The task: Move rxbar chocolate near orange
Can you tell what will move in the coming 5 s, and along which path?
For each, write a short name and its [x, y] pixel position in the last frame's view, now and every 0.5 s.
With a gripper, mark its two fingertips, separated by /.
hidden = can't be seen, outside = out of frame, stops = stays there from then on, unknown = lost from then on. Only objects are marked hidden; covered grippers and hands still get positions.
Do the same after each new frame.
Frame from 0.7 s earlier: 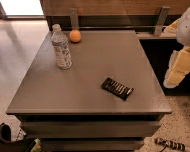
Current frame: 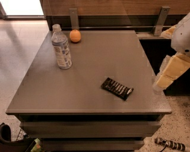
robot gripper with yellow fingers: [156, 88]/[161, 35] [137, 99]/[153, 53] [118, 102]/[142, 64] [109, 91]/[138, 61] [106, 89]/[135, 60] [106, 93]/[135, 63] [109, 101]/[137, 70] [109, 106]/[134, 74] [108, 104]/[130, 76] [108, 100]/[127, 76] [110, 95]/[124, 78]

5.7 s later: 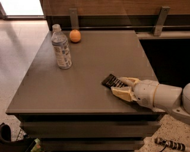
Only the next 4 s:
black chocolate rxbar: [118, 85] [122, 71] [118, 54] [110, 37] [103, 30] [97, 28] [91, 26] [89, 26] [91, 42]
robot gripper with yellow fingers: [112, 89]/[119, 79] [117, 73]/[123, 65] [114, 57]/[119, 49] [107, 39]/[112, 33] [100, 32]/[105, 26] [94, 29]/[99, 24] [88, 27]/[93, 22] [87, 28]/[92, 22] [84, 31]/[95, 21]

